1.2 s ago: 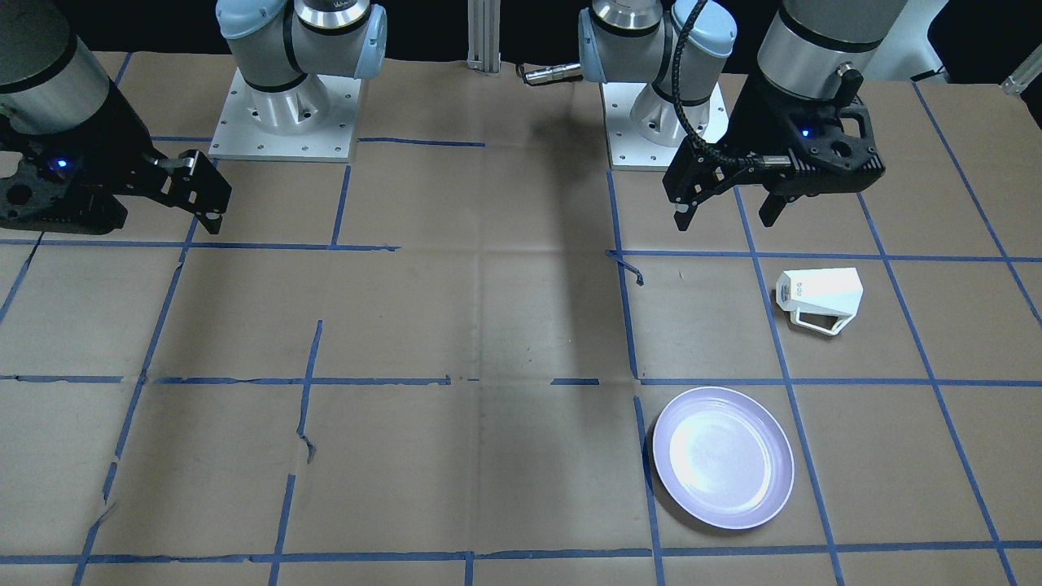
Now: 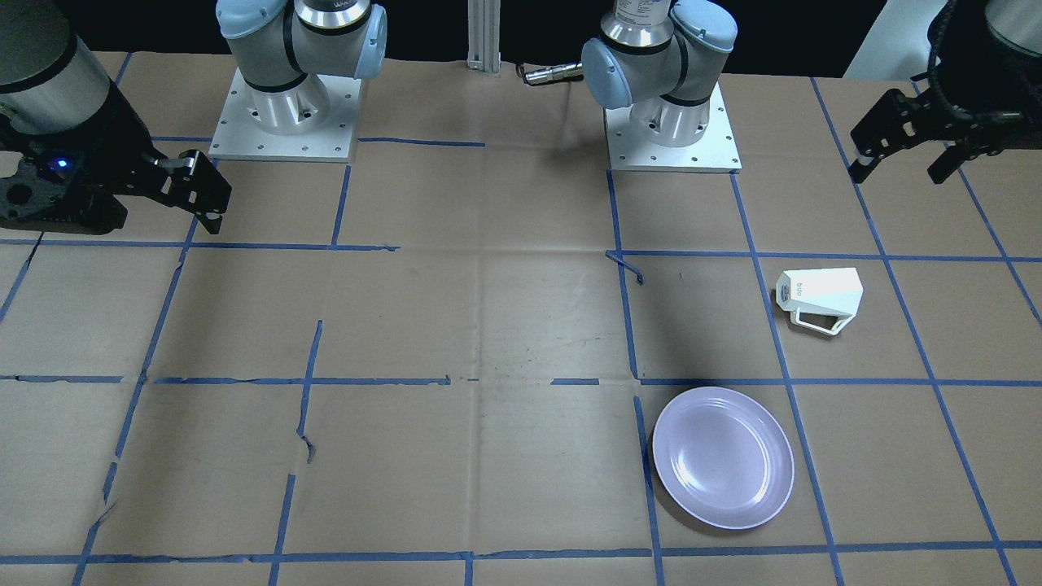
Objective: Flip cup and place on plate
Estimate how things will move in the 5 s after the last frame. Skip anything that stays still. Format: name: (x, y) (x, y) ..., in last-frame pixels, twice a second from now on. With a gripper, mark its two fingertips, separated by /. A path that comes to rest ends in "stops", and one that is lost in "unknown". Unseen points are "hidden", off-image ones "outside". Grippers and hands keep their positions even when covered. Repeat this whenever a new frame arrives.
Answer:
white faceted cup with handle: (821, 296) (821, 296) (821, 296) (821, 296) (821, 296) (821, 296) (817, 297) (813, 298) (828, 302) (845, 307) (810, 344)
robot's left gripper: (928, 179)/(855, 179) (1002, 164)/(935, 153) (1015, 176)/(961, 155) (1021, 226)/(982, 198) (958, 287)/(941, 257) (894, 301)/(893, 270) (854, 304)/(857, 274) (835, 298)/(837, 281) (850, 288)/(850, 286) (864, 291)/(863, 288) (809, 326)/(806, 324)

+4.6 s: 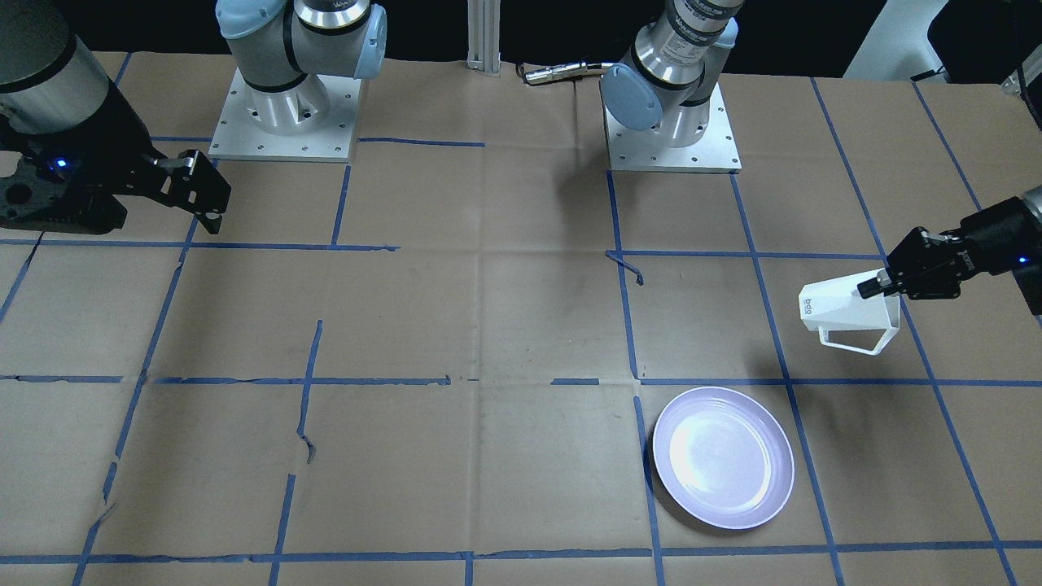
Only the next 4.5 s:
white faceted cup with handle: (848, 308) (802, 352) (776, 382) (751, 411) (729, 436) (729, 432) stops
robot's left gripper: (858, 295)/(856, 293) (800, 333)/(796, 331) (760, 379)/(756, 376) (726, 418)/(722, 417) (709, 425)/(699, 420) (735, 415)/(685, 396) (756, 342)/(684, 334) (751, 253)/(674, 252) (741, 222)/(665, 221) (746, 210)/(670, 211)

